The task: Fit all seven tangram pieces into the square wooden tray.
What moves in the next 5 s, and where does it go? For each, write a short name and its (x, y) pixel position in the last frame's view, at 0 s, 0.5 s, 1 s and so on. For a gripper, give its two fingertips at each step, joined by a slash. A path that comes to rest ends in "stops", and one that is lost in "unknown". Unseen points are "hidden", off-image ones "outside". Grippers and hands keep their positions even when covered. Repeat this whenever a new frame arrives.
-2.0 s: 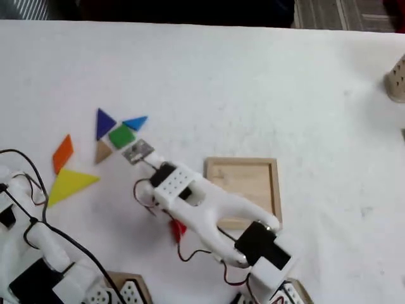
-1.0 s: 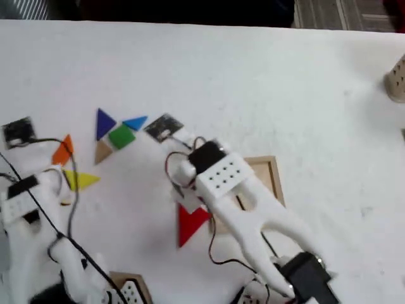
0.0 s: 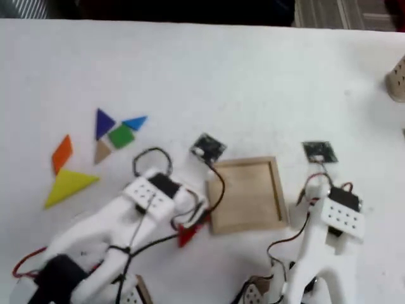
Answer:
large red triangle: (189, 217) (189, 217) (189, 217) (188, 217) (187, 217) (187, 217) (187, 217) (185, 210) (185, 207) (195, 218) (201, 224)
left gripper: (189, 217)/(199, 219) (192, 224)/(210, 225) (191, 227)/(214, 228) (187, 225)/(208, 225) (184, 224)/(204, 224) (187, 219)/(207, 221) (186, 217)/(208, 216) (183, 213)/(196, 211) (182, 210)/(192, 208) (192, 219)/(201, 217) (198, 225)/(207, 223)

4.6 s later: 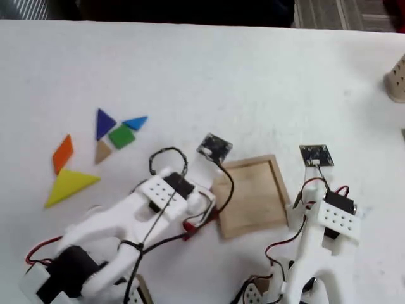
large red triangle: (197, 220) (202, 225) (211, 238) (215, 244) (219, 247) (220, 247) (220, 247) (224, 250) (233, 254) (243, 252) (249, 248)
square wooden tray: (251, 196) (251, 196) (253, 196) (256, 196) (259, 195) (262, 194) (262, 194) (263, 193) (263, 192) stops
left gripper: (195, 222)/(203, 220) (199, 226)/(208, 224) (209, 238)/(217, 235) (214, 245)/(222, 241) (218, 249)/(225, 244) (218, 249)/(225, 244) (219, 249)/(226, 245) (222, 252)/(229, 248) (226, 258)/(233, 254) (225, 261)/(232, 261) (225, 256)/(233, 258)
right gripper: (292, 229)/(301, 228) (292, 229)/(301, 228) (292, 229)/(301, 228) (292, 229)/(302, 228) (298, 229)/(307, 228) (318, 234)/(325, 229) (336, 249)/(340, 241) (340, 258)/(346, 250) (344, 263)/(351, 255) (345, 266)/(351, 259) (345, 267)/(352, 260)

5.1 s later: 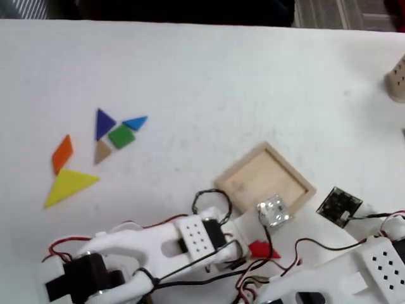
large red triangle: (250, 248) (251, 242) (252, 236) (252, 234) hidden hidden hidden (252, 234) stops
square wooden tray: (265, 189) (267, 188) (269, 186) (269, 186) (269, 186) (269, 186) (269, 186) (269, 186) (267, 174) (264, 160) (263, 155)
left gripper: (225, 255)/(234, 257) (219, 248)/(228, 250) (214, 241)/(223, 243) (168, 217)/(177, 219) (132, 202)/(141, 203) (124, 198)/(132, 199) (122, 197)/(130, 197) stops
right gripper: (346, 267)/(352, 260) (344, 265)/(350, 257) (341, 263)/(347, 255) (313, 244)/(318, 237) (277, 244)/(277, 234) (262, 238)/(263, 226) (253, 231)/(257, 217) (244, 223)/(251, 208) (245, 203)/(253, 190) (246, 180)/(254, 170) (237, 200)/(243, 189)

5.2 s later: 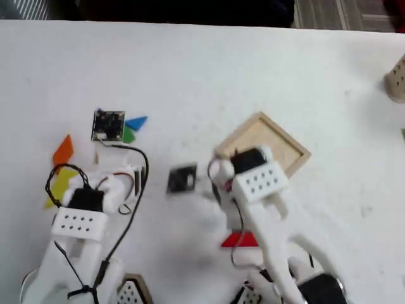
large red triangle: (251, 236) (252, 234) (259, 228) (271, 229) (282, 232) (282, 237) (276, 234) (269, 231) (264, 228) (264, 226) (264, 224)
right gripper: (232, 219)/(235, 208) (241, 253)/(246, 232) (250, 246)/(256, 227) (258, 242)/(265, 224) (269, 246)/(274, 230) (286, 251)/(292, 233) (285, 249)/(292, 230) (284, 246)/(291, 228) (282, 244)/(290, 225) (275, 242)/(284, 224) (267, 240)/(278, 223)

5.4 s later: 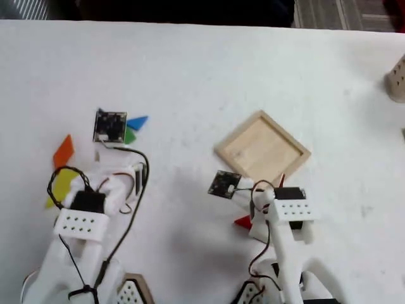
large red triangle: (264, 223) (267, 225) (284, 228) (291, 238) (289, 241) (304, 230) (323, 215) hidden (327, 213) (327, 213) (330, 205)
right gripper: (261, 239)/(273, 222) (262, 239)/(274, 223) (271, 240)/(282, 223) (288, 243)/(300, 228) (291, 251)/(301, 237) (304, 244)/(313, 230) (314, 233)/(326, 218) (310, 233)/(325, 217) (315, 228)/(330, 212) (321, 222)/(337, 208) (326, 213)/(341, 202)

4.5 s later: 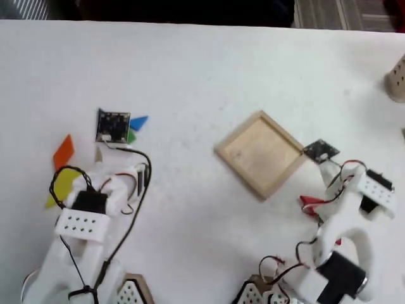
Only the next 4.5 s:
large red triangle: (327, 213) (330, 205) (333, 196) (328, 193) (328, 193) (327, 193) stops
right gripper: (321, 222)/(337, 208) (326, 213)/(341, 202) (330, 204)/(344, 195) (326, 199)/(342, 192) (326, 191)/(343, 188) (324, 188)/(341, 185) (320, 187)/(337, 185) (315, 189)/(333, 186) stops

